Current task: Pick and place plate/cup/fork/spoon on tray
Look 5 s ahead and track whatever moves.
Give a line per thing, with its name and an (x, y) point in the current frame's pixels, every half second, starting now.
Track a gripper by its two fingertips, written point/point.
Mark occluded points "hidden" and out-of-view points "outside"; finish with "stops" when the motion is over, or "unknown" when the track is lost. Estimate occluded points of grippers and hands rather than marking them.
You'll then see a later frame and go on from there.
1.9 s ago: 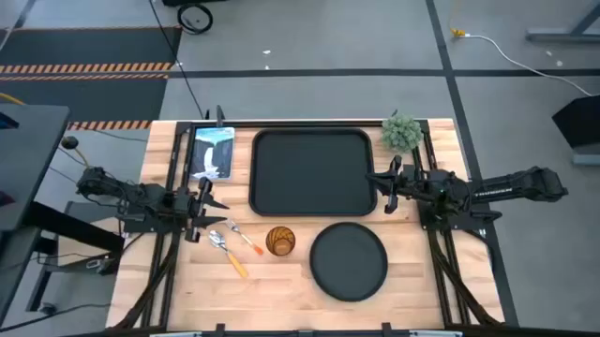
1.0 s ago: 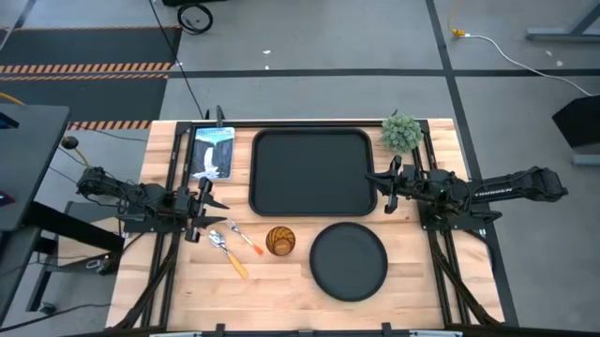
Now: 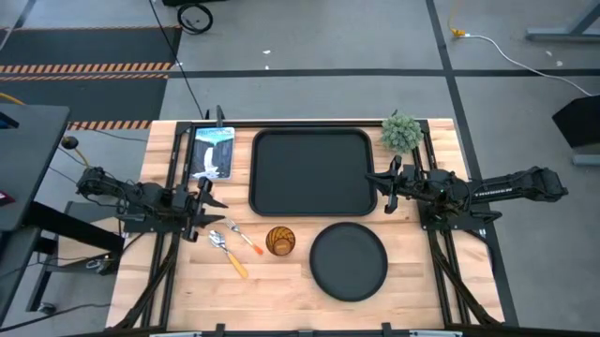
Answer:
robot's left gripper: (227, 207)/(225, 217) (221, 203)/(217, 212) (210, 204)/(206, 215) (226, 197)/(224, 207) (249, 192)/(249, 200) (265, 201)/(267, 208) (273, 214)/(277, 225) (276, 221)/(279, 232) (276, 224)/(279, 232) (278, 227)/(279, 231) (282, 226)/(282, 227)
robot's right gripper: (366, 177)/(366, 176) (368, 174)/(368, 173) (377, 164)/(377, 163) (372, 158)/(372, 158) (366, 161)/(367, 160) (357, 176)/(357, 175) stops

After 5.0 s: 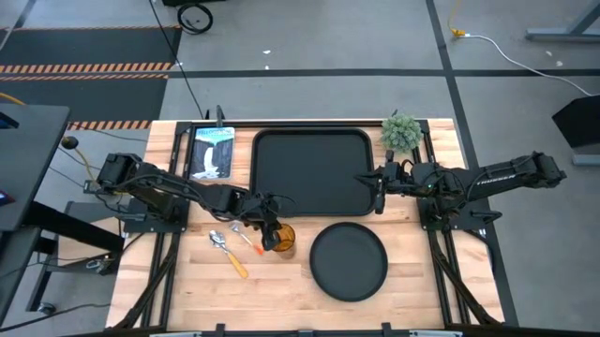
amber patterned cup: (283, 241) (305, 210) (325, 175) (335, 150) (333, 148) (334, 148) (335, 147) (339, 145) (345, 144) (349, 142) (352, 141)
robot's left gripper: (282, 226)/(282, 227) (294, 204)/(294, 204) (324, 159)/(324, 160) (330, 135)/(330, 136) (334, 130)/(337, 136) (321, 133)/(322, 142) (320, 148)/(322, 154) (326, 144)/(328, 151) (335, 143)/(337, 149) (340, 139)/(343, 145) (338, 148)/(340, 155)

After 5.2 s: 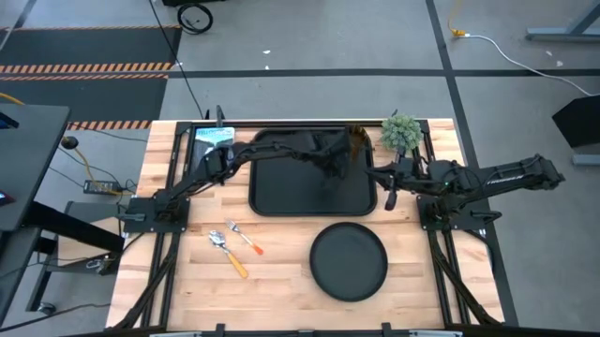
round black plate: (349, 261) (349, 261) (349, 261) (349, 261) (349, 261) (349, 261) (349, 261) (349, 261) (348, 261) (345, 262) (338, 269)
robot's left gripper: (336, 166)/(337, 171) (329, 190)/(329, 191) (326, 205)/(326, 206) (311, 219)/(311, 220) (304, 226)/(304, 227) (304, 234)/(305, 239) (308, 234)/(312, 244) (312, 235)/(316, 244) (313, 238)/(317, 247) stops
robot's right gripper: (365, 171)/(365, 171) (366, 174)/(366, 174) (365, 175)/(366, 175) (362, 176)/(362, 176) (361, 177)/(361, 176) (359, 179)/(359, 178) (357, 179)/(357, 179) stops

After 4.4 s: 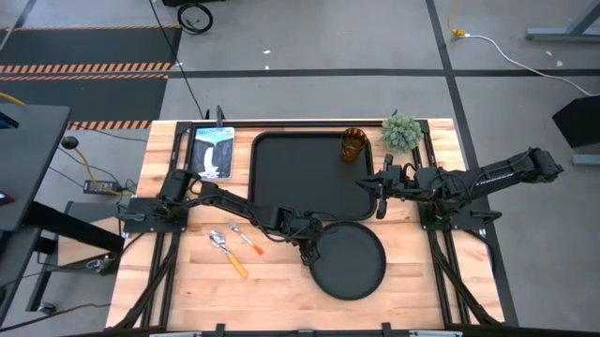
round black plate: (347, 260) (340, 267) (334, 274) (330, 260) (331, 209) (331, 184) stops
robot's left gripper: (313, 239)/(316, 247) (314, 241)/(315, 245) (315, 240)/(315, 241) (320, 221)/(320, 221) (313, 176)/(314, 177) (309, 156)/(309, 157) (308, 156)/(310, 158) (293, 166)/(296, 171) (279, 211)/(280, 217) (272, 217)/(275, 223) (256, 224)/(256, 224)
robot's right gripper: (354, 181)/(354, 180) (354, 181)/(354, 180) (354, 181)/(354, 180) (354, 181)/(354, 180) (354, 180)/(354, 180) (354, 180)/(354, 179) (354, 180)/(354, 179) (354, 180)/(354, 179) (353, 181)/(353, 180) (348, 194)/(348, 194) (348, 196)/(348, 195)

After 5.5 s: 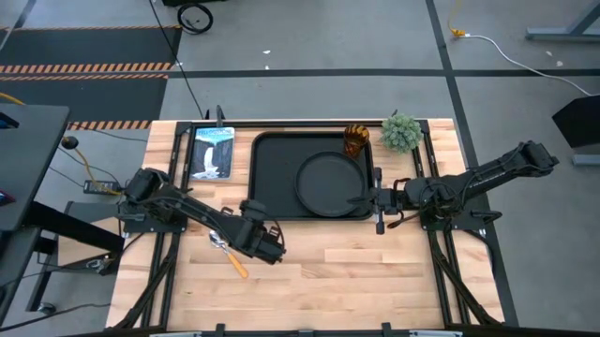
robot's left gripper: (254, 219)/(254, 219) (240, 225)/(240, 225) (239, 237)/(248, 236) (241, 239)/(251, 239) (240, 241)/(250, 241) (244, 242)/(253, 242) (246, 238)/(256, 237) (246, 238)/(254, 239) stops

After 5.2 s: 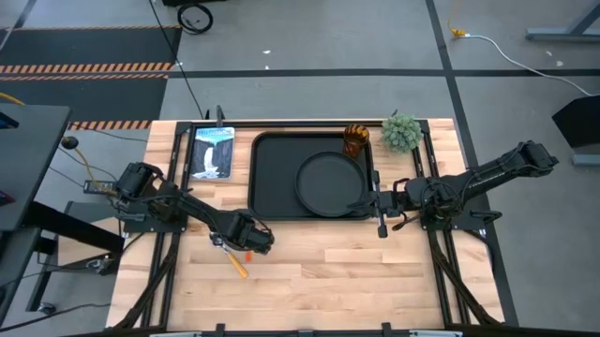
fork with orange handle: (249, 240) (250, 240) (240, 234) (252, 204) (267, 191) (281, 183) (285, 182) stops
robot's left gripper: (248, 242)/(250, 242) (248, 242)/(249, 243) (239, 238)/(240, 238) (250, 207)/(251, 207) (276, 183)/(277, 183) (284, 185)/(285, 185) (286, 183)/(287, 183) (286, 184)/(287, 184) (286, 189)/(290, 189) (288, 220)/(290, 221) (273, 271)/(274, 271)

